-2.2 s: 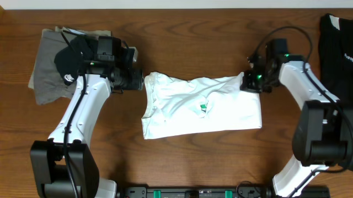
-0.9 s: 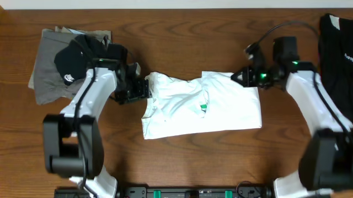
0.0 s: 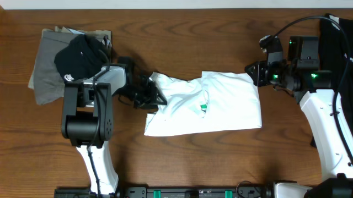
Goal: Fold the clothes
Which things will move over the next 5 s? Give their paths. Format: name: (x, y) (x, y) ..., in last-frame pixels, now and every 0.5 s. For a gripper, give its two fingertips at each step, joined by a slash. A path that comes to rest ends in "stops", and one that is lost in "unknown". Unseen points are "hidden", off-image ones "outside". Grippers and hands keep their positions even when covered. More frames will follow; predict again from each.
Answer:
white t-shirt: (204, 105) (178, 97) (158, 92) (162, 95) (162, 95) (162, 95) (165, 95) stops
robot's left gripper: (163, 106)/(166, 104) (143, 95)/(144, 95) (163, 86)/(165, 86) (165, 90)/(176, 94) (154, 84)/(154, 84) (195, 85)/(196, 85) (174, 73)/(175, 74) (195, 88)/(195, 88) (178, 95)/(178, 95) (166, 115)/(167, 115) (177, 120)/(177, 120)

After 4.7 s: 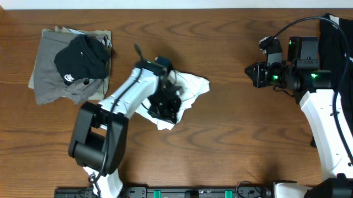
white t-shirt: (168, 95) (168, 95) (170, 95) (171, 95) (171, 97) (171, 99) (170, 100) (169, 100) (187, 110) (193, 112) (193, 112)
robot's left gripper: (178, 124)/(178, 124) (168, 108)/(168, 108) (178, 129)/(178, 129) (177, 123)/(178, 123) (168, 112)/(169, 112) (185, 132)/(186, 132) (140, 83)/(146, 83) (144, 93)/(148, 92) (169, 113)/(170, 113) (155, 106)/(166, 104) (166, 100)/(180, 98)
robot's right gripper: (246, 70)/(248, 69) (245, 70)/(248, 70) (246, 71)/(248, 71) (245, 71)/(248, 71) (245, 72)/(248, 72) (245, 72)/(248, 72) (227, 78)/(233, 77) (194, 93)/(201, 89) (196, 96)/(202, 93) (208, 97)/(212, 97) (208, 97)/(212, 96)

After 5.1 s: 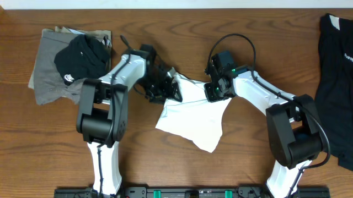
white t-shirt: (193, 112) (159, 76) (124, 40) (94, 37) (71, 53) stops
robot's left gripper: (170, 103)/(182, 103) (180, 109)/(181, 109) (135, 36)/(136, 36) (60, 56)/(61, 55) (34, 76)/(44, 64) (81, 53)/(99, 54) (87, 77)/(125, 83) stops
robot's right gripper: (208, 97)/(212, 96) (214, 97)/(217, 96) (222, 63)/(226, 61) (222, 65)/(226, 64) (222, 64)/(226, 63) (229, 54)/(245, 49) (241, 73)/(275, 63) (239, 106)/(270, 98) (255, 81)/(293, 68) (258, 107)/(292, 101) (250, 112)/(280, 108)

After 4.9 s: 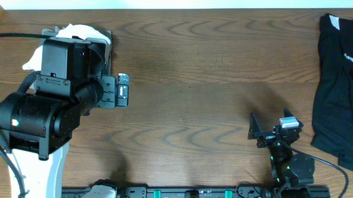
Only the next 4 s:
robot's left gripper: (85, 77)/(123, 81) (85, 77)/(123, 81) (85, 77)/(123, 81) (79, 59)/(118, 61) (59, 82)/(98, 79) (51, 116)/(90, 109) (77, 117)/(108, 111) (83, 115)/(113, 111) (83, 115)/(113, 111)

